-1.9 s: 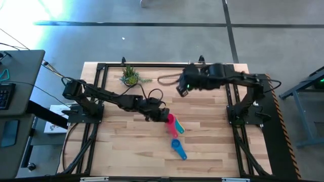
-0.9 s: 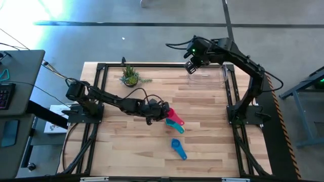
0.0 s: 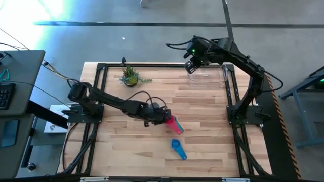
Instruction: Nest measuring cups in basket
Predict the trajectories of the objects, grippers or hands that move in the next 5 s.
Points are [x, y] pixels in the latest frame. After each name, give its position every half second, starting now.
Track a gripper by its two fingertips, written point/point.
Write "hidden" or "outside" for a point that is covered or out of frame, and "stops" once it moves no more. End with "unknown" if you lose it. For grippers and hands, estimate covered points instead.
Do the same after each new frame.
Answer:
robot's left gripper: [167, 122]/[167, 121] [165, 122]/[165, 121] [165, 123]/[165, 123] [165, 122]/[166, 122] [166, 121]/[166, 121] [166, 121]/[167, 121] [167, 120]/[168, 120] [167, 120]/[168, 120] [168, 120]/[169, 120] [169, 120]/[169, 120] [173, 119]/[174, 119]
robot's right gripper: [194, 61]/[197, 59] [194, 61]/[196, 59] [193, 62]/[196, 60] [193, 62]/[196, 60] [193, 63]/[196, 61] [193, 66]/[196, 64] [193, 65]/[196, 63] [193, 66]/[196, 64] [192, 72]/[194, 70] [194, 89]/[195, 87] [195, 104]/[197, 102]

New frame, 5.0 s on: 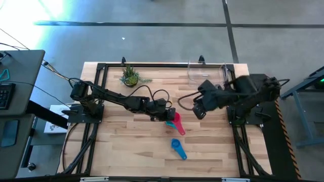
pink measuring cup: [178, 122] [177, 122] [177, 122] [177, 122] [176, 122] [176, 121] [174, 123] [174, 123] [174, 123] [167, 129] [160, 134]
robot's left gripper: [173, 119]/[174, 119] [173, 120]/[174, 120] [173, 119]/[174, 119] [173, 118]/[174, 118] [174, 116]/[174, 116] [174, 115]/[174, 115] [172, 117]/[173, 117] [171, 118]/[172, 118] [171, 117]/[171, 117] [159, 116]/[159, 116] [155, 127]/[155, 127]
robot's right gripper: [195, 104]/[197, 102] [192, 113]/[195, 111] [185, 114]/[188, 112] [180, 114]/[183, 111] [178, 115]/[181, 112] [179, 114]/[181, 112] [179, 116]/[179, 116] [179, 117]/[179, 116] [182, 108]/[183, 107] [187, 91]/[188, 90] [188, 87]/[189, 85]

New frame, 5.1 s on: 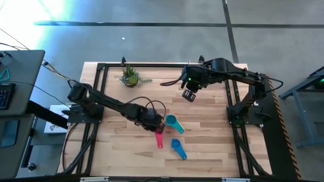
pink measuring cup: [159, 135] [159, 139] [160, 141] stops
robot's left gripper: [155, 129]/[155, 129] [155, 133]/[155, 133] [155, 135]/[156, 135] [153, 137]/[156, 138] [149, 134]/[151, 135] [137, 124]/[138, 127] [127, 119]/[128, 122] [120, 115]/[121, 117] stops
robot's right gripper: [188, 86]/[189, 85] [188, 86]/[189, 85] [188, 86]/[189, 85] [188, 89]/[189, 87] [187, 105]/[188, 104] [180, 123]/[181, 122] [164, 133]/[168, 131] [163, 137]/[167, 136] [163, 139]/[167, 138] [162, 135]/[166, 134] [164, 136]/[165, 135]

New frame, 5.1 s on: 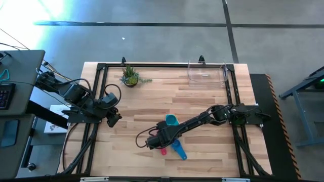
pink measuring cup: [160, 143] [165, 140] [174, 126] [182, 112] [183, 110] [177, 117] [175, 120] stops
robot's right gripper: [164, 136]/[164, 136] [166, 134]/[166, 134] [174, 116]/[174, 116] [179, 101]/[179, 101] [182, 104]/[182, 104] [174, 113]/[174, 113] [172, 116]/[172, 116] [172, 115]/[172, 115] [173, 116]/[173, 116] [172, 116]/[173, 115] [174, 117]/[175, 115]

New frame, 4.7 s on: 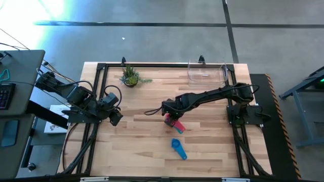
robot's right gripper: [172, 117]/[174, 115] [173, 116]/[174, 114] [180, 123]/[182, 121] [185, 124]/[188, 122] [186, 125]/[188, 123] [184, 128]/[186, 126] [183, 129]/[185, 127] [169, 133]/[171, 132] [172, 135]/[174, 133] stops

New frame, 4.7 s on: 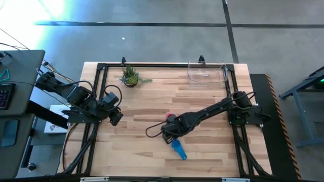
robot's right gripper: [174, 135]/[176, 133] [179, 131]/[181, 129] [196, 122]/[199, 120] [196, 130]/[199, 129] [180, 142]/[182, 141] [174, 145]/[177, 144] [180, 138]/[182, 137] [179, 142]/[181, 141] [179, 142]/[181, 140] [179, 143]/[181, 142] [180, 144]/[180, 143]

